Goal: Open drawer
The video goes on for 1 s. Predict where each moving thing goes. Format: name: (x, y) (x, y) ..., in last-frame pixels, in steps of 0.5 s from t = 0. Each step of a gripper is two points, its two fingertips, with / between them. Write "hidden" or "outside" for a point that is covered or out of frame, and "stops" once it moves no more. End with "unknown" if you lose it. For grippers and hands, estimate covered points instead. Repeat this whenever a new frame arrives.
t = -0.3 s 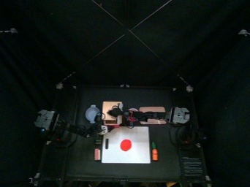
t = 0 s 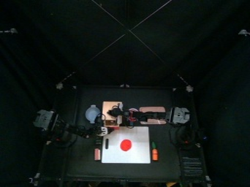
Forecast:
wooden drawer with red front: (112, 119) (112, 123) (112, 125)
left gripper: (113, 130)/(112, 128) (114, 134)/(113, 132) (114, 136)/(113, 135)

